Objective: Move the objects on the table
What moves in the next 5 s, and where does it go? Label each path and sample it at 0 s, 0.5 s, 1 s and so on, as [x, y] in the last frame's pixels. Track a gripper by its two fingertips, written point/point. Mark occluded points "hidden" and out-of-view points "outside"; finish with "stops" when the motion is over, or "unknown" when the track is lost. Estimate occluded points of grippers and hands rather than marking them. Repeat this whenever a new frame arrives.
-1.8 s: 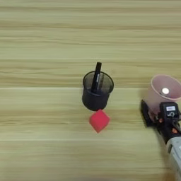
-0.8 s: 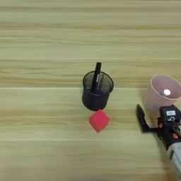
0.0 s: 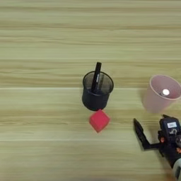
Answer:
red cube: [99, 121] [99, 121] [99, 121] [99, 121] [99, 121] [99, 121] [99, 121] [99, 121] [95, 119] [88, 117] [76, 114]
robot gripper: [134, 118]/[163, 115] [125, 128]/[152, 120] [112, 134]/[136, 122] [98, 137]/[121, 121] [91, 134]/[113, 117] [88, 130]/[110, 113] [85, 126]/[105, 111] [85, 126]/[103, 112] [83, 122]/[99, 111] [77, 119]/[92, 109] [66, 117]/[80, 106]

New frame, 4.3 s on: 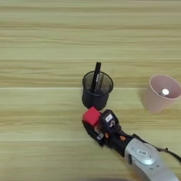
red cube: [92, 118] [81, 115] [69, 112] [61, 110] stops
robot gripper: [82, 120]/[97, 110] [70, 118]/[85, 107] [59, 115]/[72, 104] [51, 114]/[65, 102] [47, 116]/[64, 101] [49, 119]/[69, 100] [56, 121]/[76, 102] [59, 128]/[80, 109] [70, 132]/[91, 114] [79, 130]/[101, 113] [84, 126]/[107, 111]

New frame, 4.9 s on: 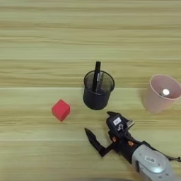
black mesh pen holder: [98, 90] [98, 90] [97, 89] [96, 88] [96, 87] [95, 86] [94, 85] [93, 86] [94, 86] [103, 91] [113, 95]
black marker pen: [96, 78] [96, 78] [95, 77] [94, 77] [94, 76] [93, 75] [92, 74] [92, 74] [92, 74] [101, 79] [111, 82]
robot gripper: [85, 128]/[107, 112] [84, 119]/[107, 106] [84, 111]/[106, 99] [83, 104]/[106, 94] [82, 100]/[104, 90] [81, 96]/[103, 87] [79, 96]/[102, 86] [79, 96]/[101, 86] [80, 96]/[102, 86] [88, 101]/[111, 92] [97, 106]/[121, 97]

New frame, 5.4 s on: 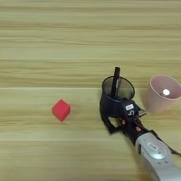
black marker pen: [115, 84] [117, 85] [120, 85] [119, 85] [118, 85] stops
robot gripper: [100, 109]/[124, 99] [102, 109]/[126, 100] [102, 110]/[128, 101] [104, 117]/[129, 107] [104, 134]/[128, 120] [102, 141]/[125, 122] [98, 131]/[121, 109] [98, 118]/[121, 97] [97, 106]/[121, 85] [107, 83]/[133, 68] [109, 70]/[135, 61]

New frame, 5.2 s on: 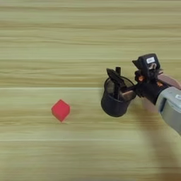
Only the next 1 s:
robot gripper: [107, 68]/[132, 61] [106, 69]/[131, 62] [105, 70]/[129, 64]

